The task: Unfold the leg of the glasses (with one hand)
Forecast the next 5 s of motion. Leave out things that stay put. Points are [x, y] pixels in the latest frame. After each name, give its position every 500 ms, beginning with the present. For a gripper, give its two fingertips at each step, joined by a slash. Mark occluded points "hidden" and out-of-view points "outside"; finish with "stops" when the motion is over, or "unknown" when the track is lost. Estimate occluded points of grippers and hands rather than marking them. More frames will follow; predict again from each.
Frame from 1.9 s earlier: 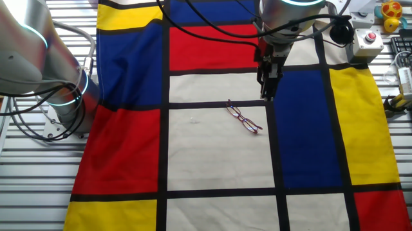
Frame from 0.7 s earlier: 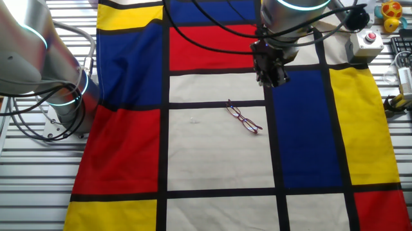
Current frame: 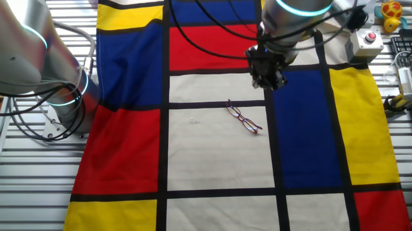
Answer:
gripper: [255, 93]/[255, 93] [250, 98]/[250, 98] [250, 98]/[250, 98] [250, 98]/[250, 98] [250, 98]/[250, 98] [250, 99]/[250, 99] [249, 99]/[249, 99] [250, 99]/[250, 99] [250, 99]/[250, 99] [250, 99]/[250, 99] [246, 99]/[246, 99]

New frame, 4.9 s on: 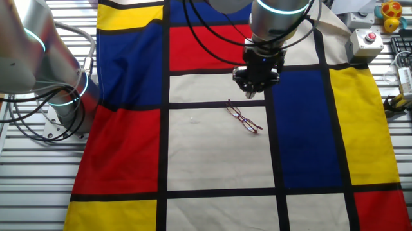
gripper: [249, 99]/[249, 99] [240, 102]/[240, 102] [230, 107]/[230, 107] [233, 111]/[233, 111] stops

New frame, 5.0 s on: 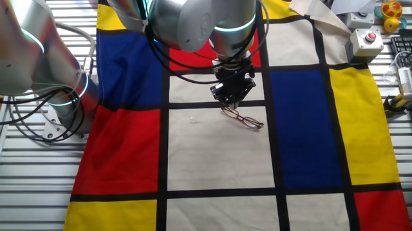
gripper: [234, 109]/[234, 109] [233, 111]/[233, 111] [233, 111]/[233, 111] [230, 111]/[230, 111] [227, 112]/[227, 112] [223, 114]/[223, 114] [223, 116]/[223, 116] [223, 116]/[223, 116] [224, 114]/[224, 114] [230, 111]/[230, 111] [234, 109]/[234, 109]

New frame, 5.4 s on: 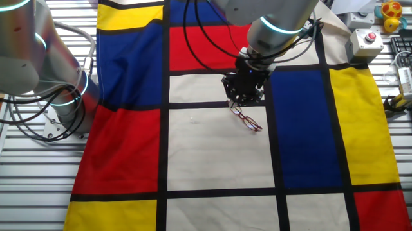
gripper: [233, 109]/[233, 109] [228, 110]/[228, 110] [228, 109]/[228, 109] [231, 108]/[231, 108] [234, 107]/[234, 107] [234, 105]/[234, 105] [239, 106]/[239, 106] [244, 111]/[244, 111] [246, 115]/[246, 115] [244, 120]/[250, 120] [245, 120]/[251, 120]

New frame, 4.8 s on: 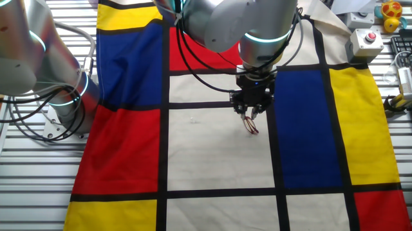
red-framed glasses: [245, 116] [245, 116] [246, 117] [246, 117] [246, 116] [246, 115] [246, 113] [247, 112] [247, 109] stops
gripper: [245, 120]/[251, 120] [243, 121]/[250, 120] [243, 120]/[249, 120] [246, 120]/[246, 119] [246, 119]/[246, 119] [246, 117]/[246, 117] [248, 115]/[248, 115] [249, 113]/[249, 113] [249, 110]/[249, 110] stops

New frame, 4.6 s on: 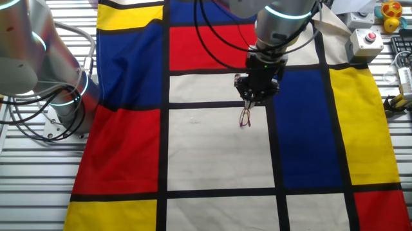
red-framed glasses: [246, 108] [246, 108] [245, 108] [245, 108] [245, 106] [245, 105] [245, 104] [245, 103] [246, 101] [246, 99] [247, 97]
gripper: [249, 109]/[249, 109] [248, 109]/[248, 109] [248, 109]/[248, 109] [248, 108]/[248, 108] [248, 107]/[248, 107] [249, 103]/[249, 103] [249, 102]/[249, 102] [250, 100]/[250, 100] [251, 97]/[252, 97] [253, 94]/[253, 94] [253, 92]/[253, 92]

